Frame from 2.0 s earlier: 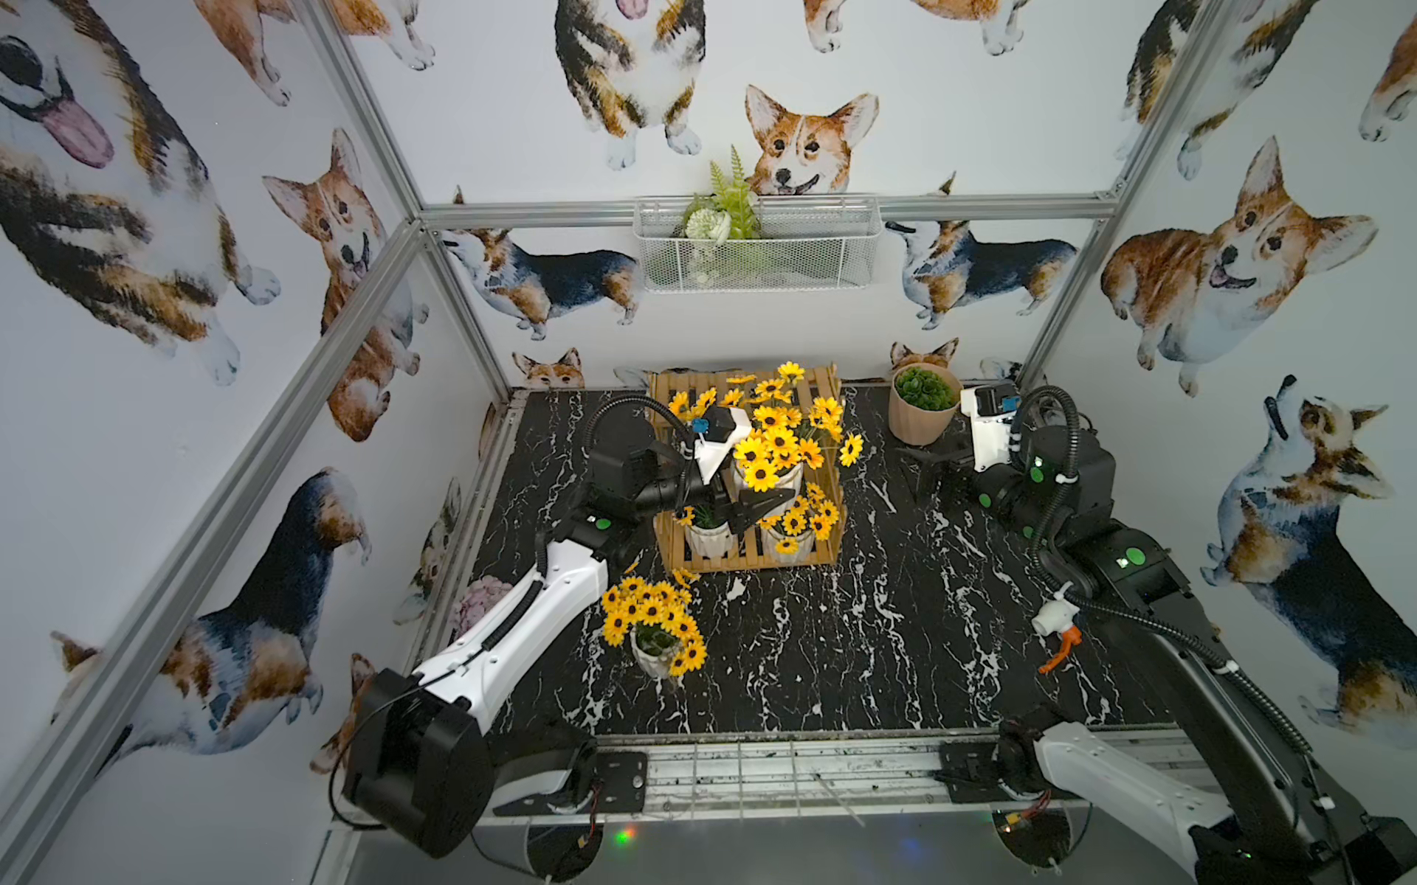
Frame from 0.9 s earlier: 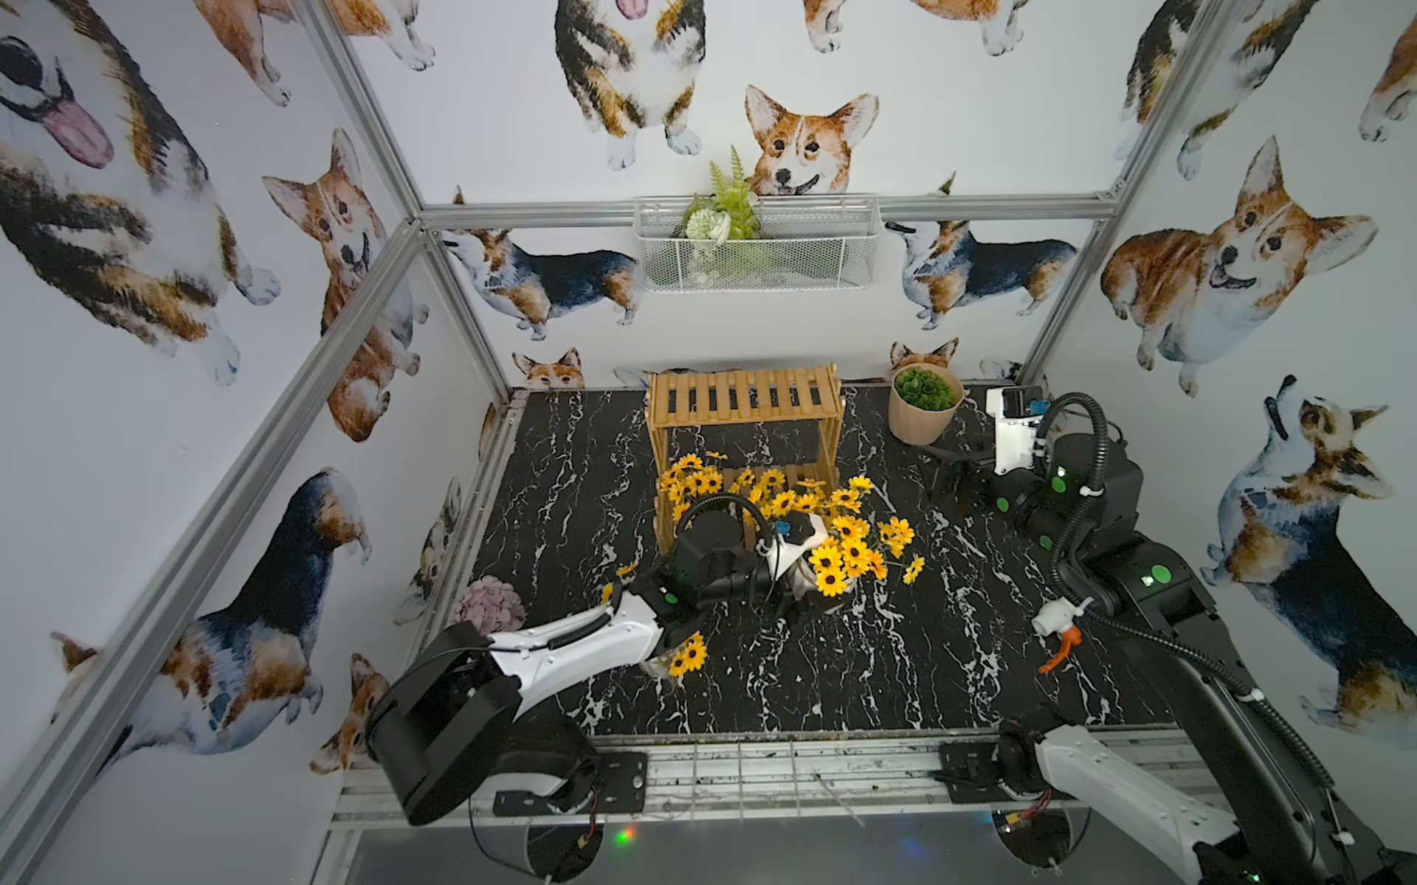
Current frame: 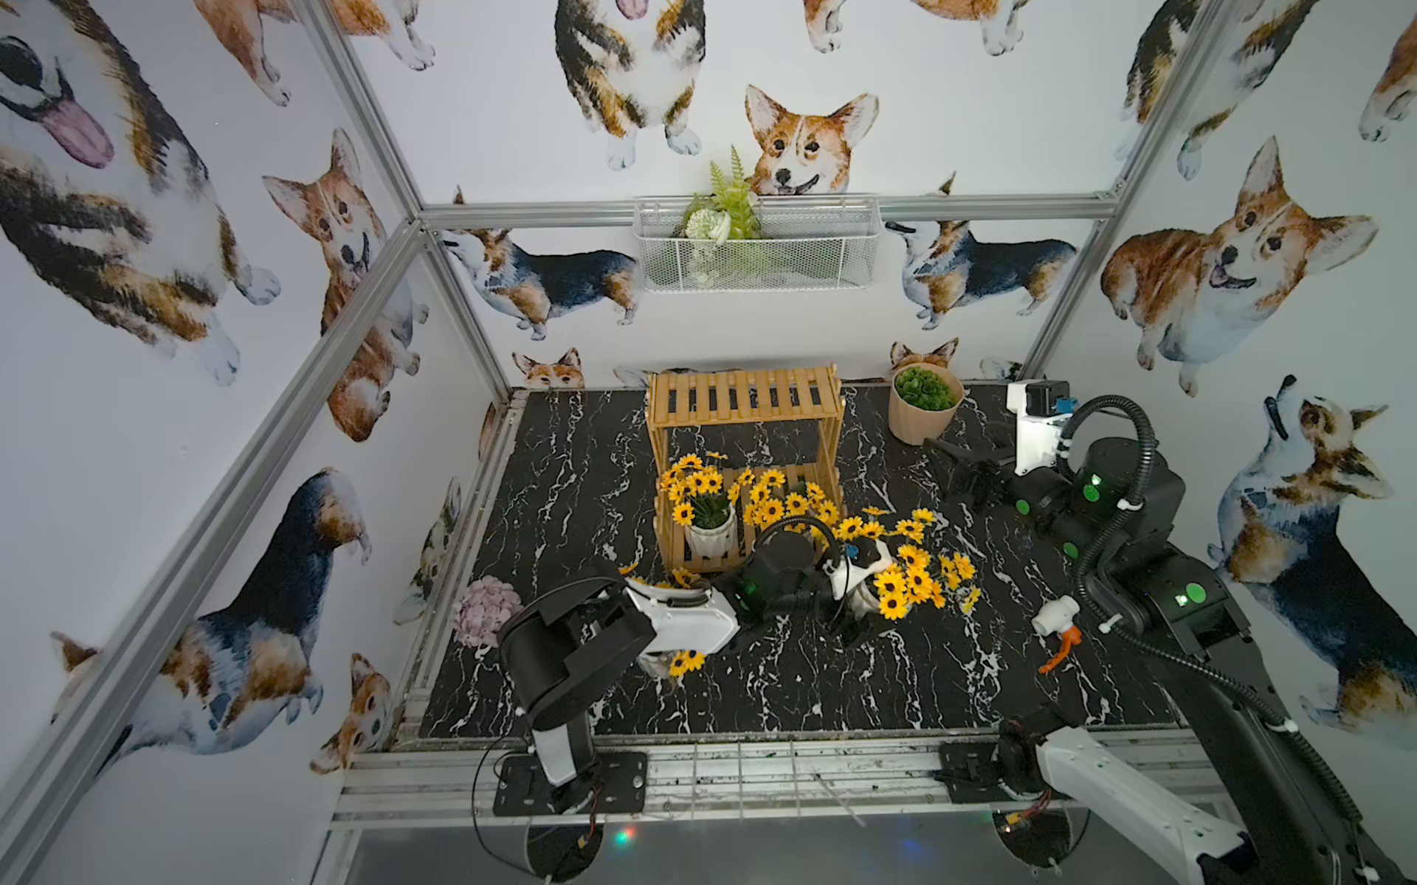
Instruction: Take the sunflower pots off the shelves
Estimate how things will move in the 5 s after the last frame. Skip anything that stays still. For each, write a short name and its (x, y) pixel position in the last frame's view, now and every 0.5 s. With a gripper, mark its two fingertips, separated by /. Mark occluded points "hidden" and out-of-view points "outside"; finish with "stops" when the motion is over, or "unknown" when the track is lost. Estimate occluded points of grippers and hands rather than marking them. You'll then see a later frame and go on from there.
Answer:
left gripper: (888, 589)/(872, 626) (898, 591)/(887, 630) (897, 597)/(886, 637) (897, 599)/(884, 639) (894, 601)/(881, 641) (891, 603)/(878, 643) (890, 604)/(875, 644) (885, 602)/(871, 648) (872, 602)/(859, 653) (859, 598)/(847, 649) (834, 565)/(823, 611)
right gripper: (941, 487)/(928, 440) (941, 495)/(926, 451) (941, 502)/(923, 455) (939, 504)/(923, 458) (939, 506)/(922, 459) (938, 508)/(921, 460) (936, 509)/(919, 462) (935, 509)/(917, 462) (932, 509)/(917, 462) (930, 511)/(915, 464) (924, 515)/(906, 473)

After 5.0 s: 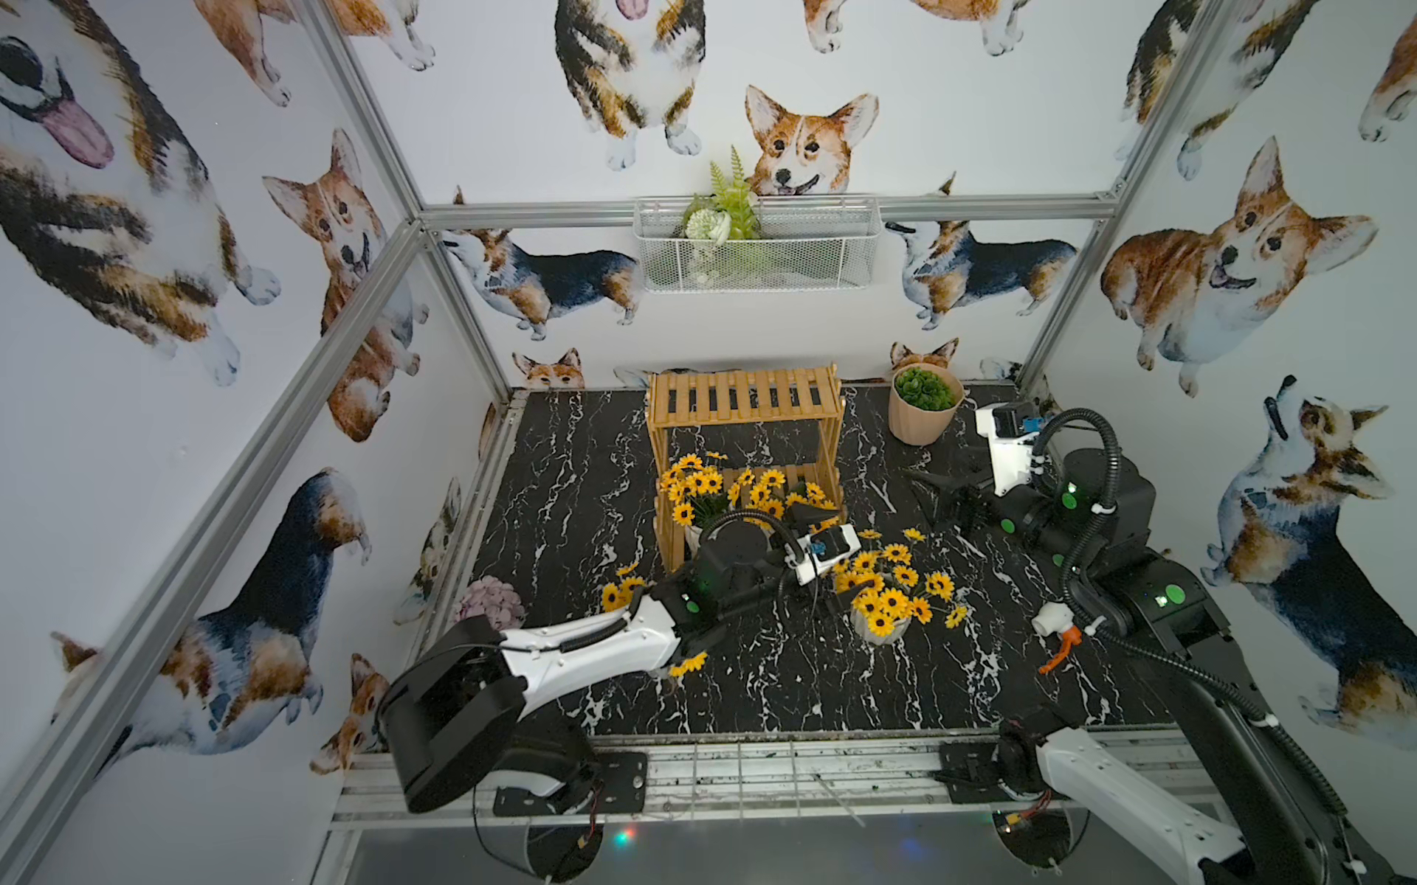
left gripper: (832, 562)/(821, 608) (744, 507)/(738, 549) (643, 455)/(644, 492) (633, 452)/(637, 491) (650, 450)/(649, 493) (655, 447)/(653, 493) (655, 445)/(653, 491) (650, 447)/(648, 491) (644, 447)/(644, 491) stops
right gripper: (923, 516)/(906, 473) (890, 530)/(871, 494) (852, 572)/(833, 542) (805, 591)/(817, 562) (779, 589)/(811, 568) (766, 589)/(806, 573) (759, 586)/(801, 571) (758, 567)/(802, 558) (762, 557)/(808, 548) stops

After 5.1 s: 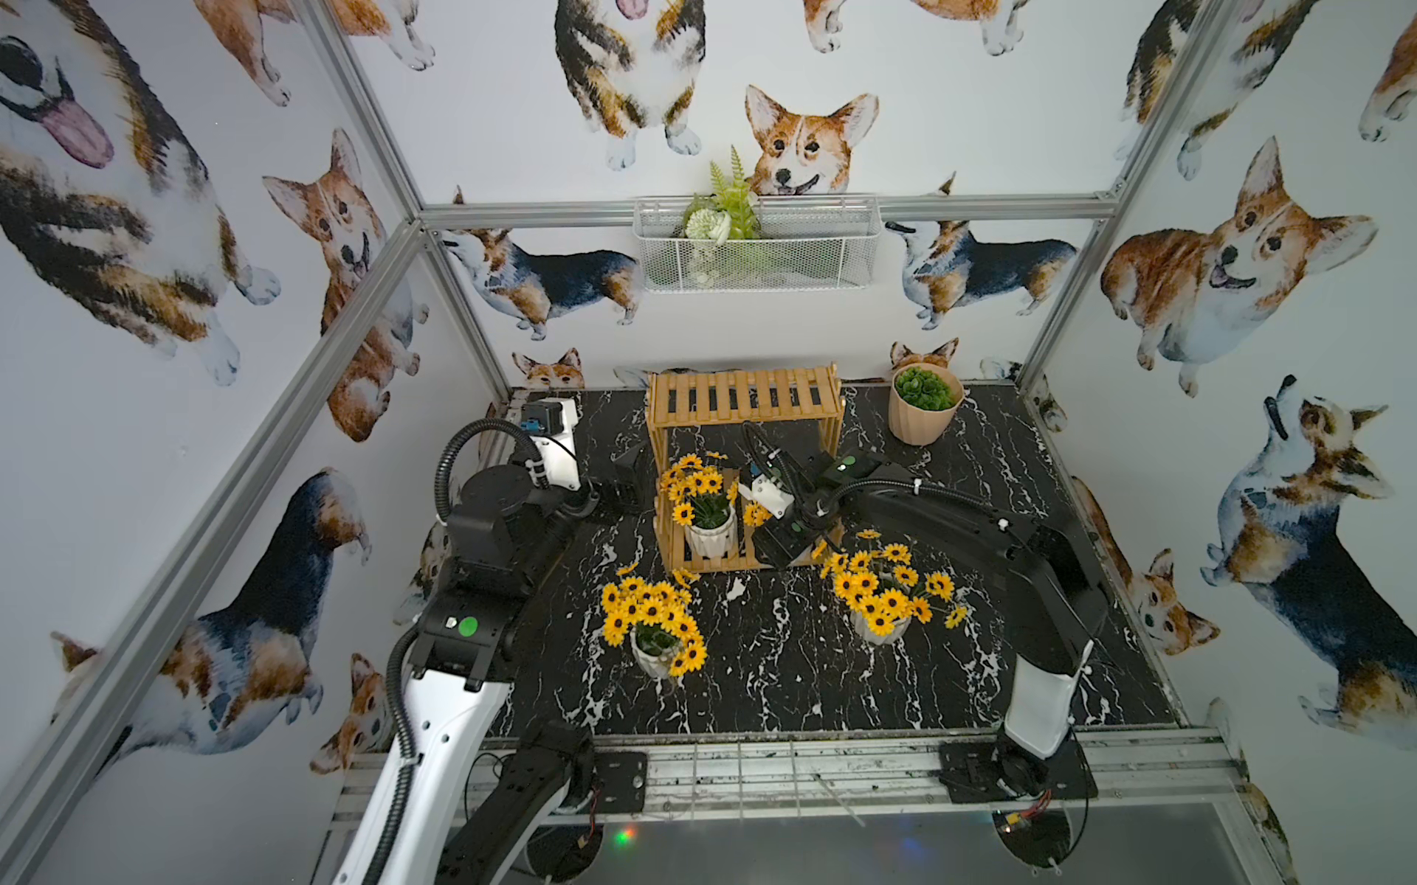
white pot of sunflowers: (788, 516) (788, 516) (788, 518) (788, 521) (788, 524) (792, 546) (797, 569) (802, 586) (804, 596) stops
right gripper: (764, 549)/(808, 542) (766, 551)/(808, 542) (767, 553)/(808, 544) (767, 555)/(808, 546) (768, 557)/(808, 549) (773, 579)/(813, 570) (779, 602)/(819, 594) (784, 621)/(824, 612) (786, 630)/(826, 621) stops

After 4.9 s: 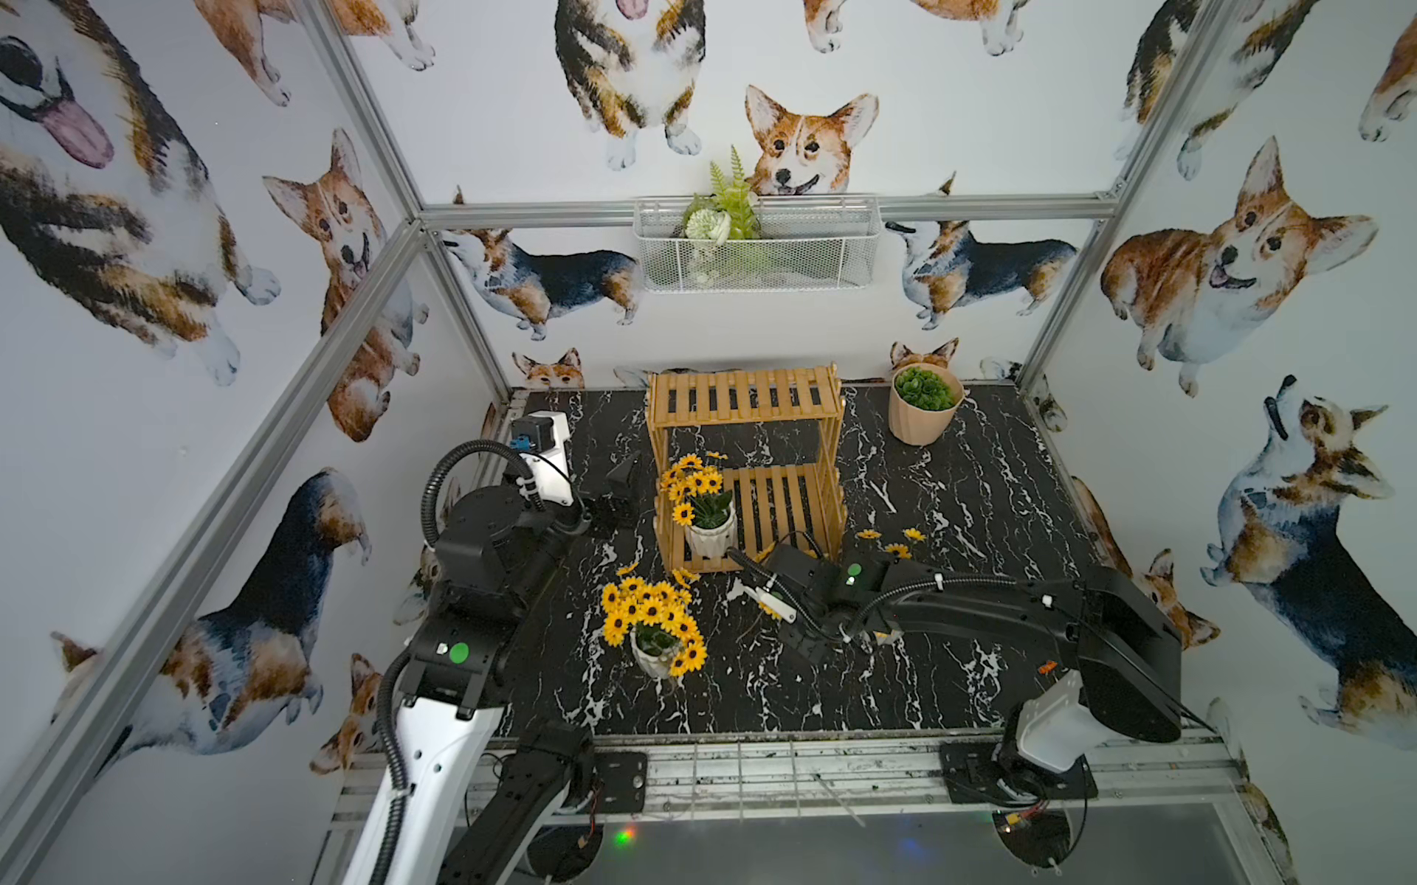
right gripper: (788, 637)/(828, 628) (786, 637)/(830, 628) (777, 625)/(824, 617) (760, 591)/(807, 583) (733, 551)/(779, 546) (712, 549)/(759, 544) (700, 543)/(747, 538) (695, 540)/(742, 536) stops

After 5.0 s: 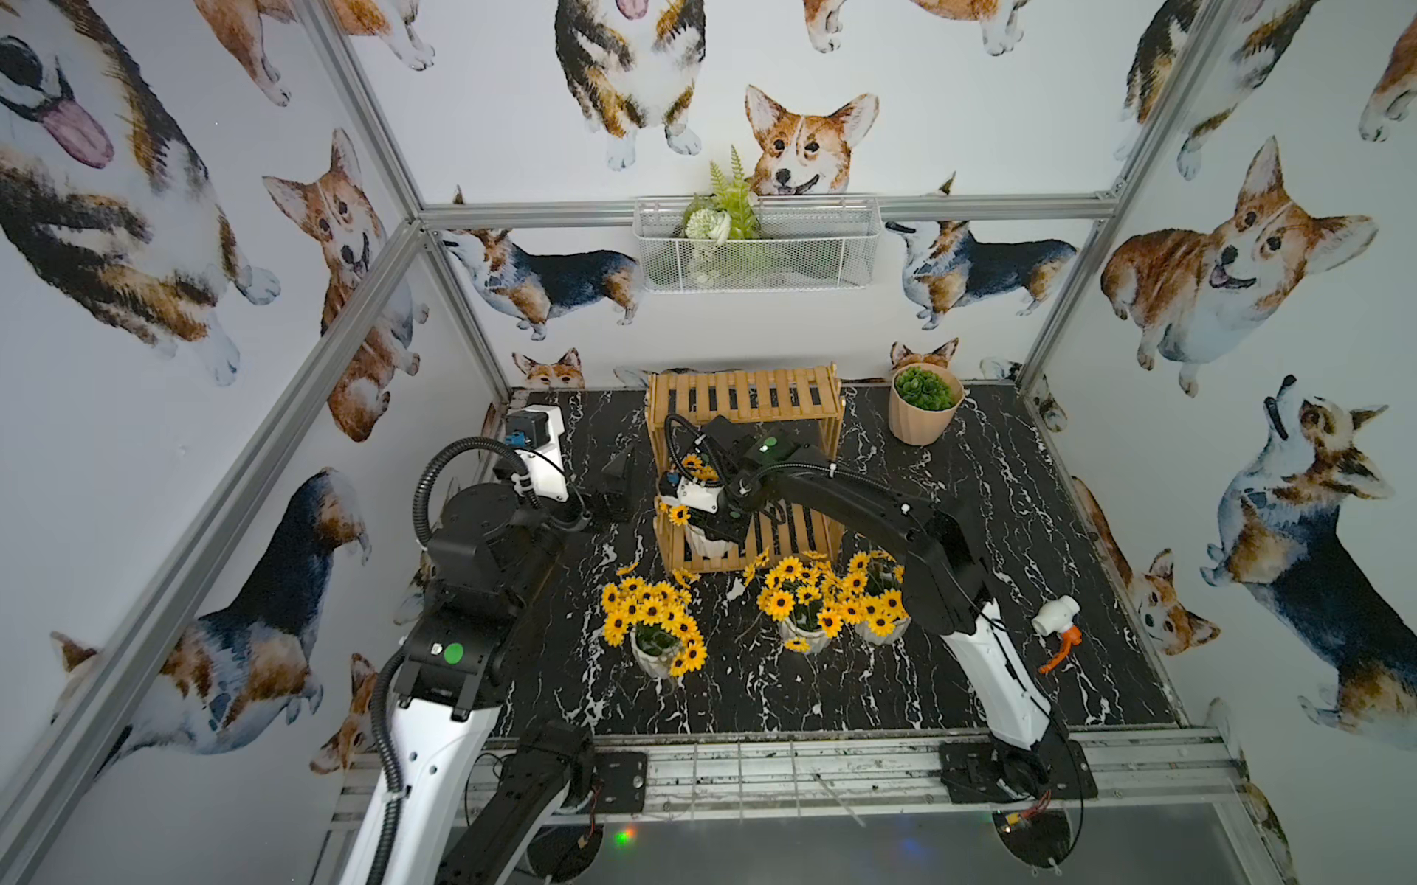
white pot of sunflowers: (704, 507) (711, 511) (714, 515) (724, 541) (727, 564) (729, 582) (731, 591) stops
right gripper: (695, 538)/(737, 531) (702, 542)/(742, 536) (705, 546)/(745, 539) (715, 572)/(755, 566) (717, 597)/(757, 590) (717, 615)/(757, 609) (717, 626)/(757, 620) stops

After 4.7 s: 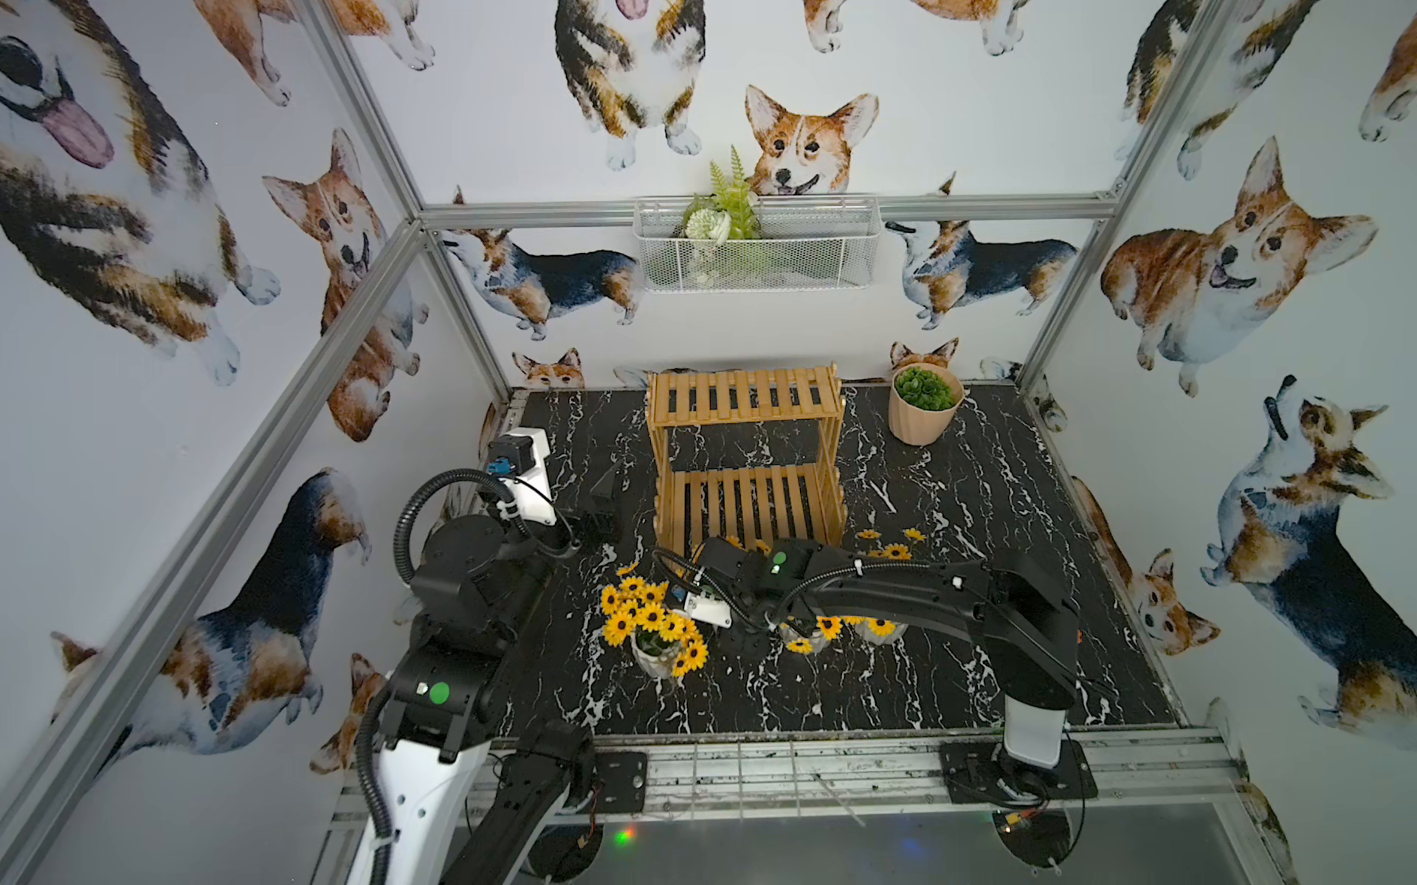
left gripper: (616, 469)/(618, 533) (614, 464)/(618, 530) (615, 441)/(618, 508) (596, 456)/(612, 504) (573, 480)/(604, 505) (548, 503)/(597, 508) (520, 518)/(593, 516) (546, 524)/(623, 522) stops
right gripper: (717, 633)/(762, 626) (717, 629)/(765, 622) (732, 596)/(778, 590) (807, 569)/(853, 567) (896, 546)/(943, 548) (964, 526)/(1017, 533) (948, 522)/(1032, 531) stops

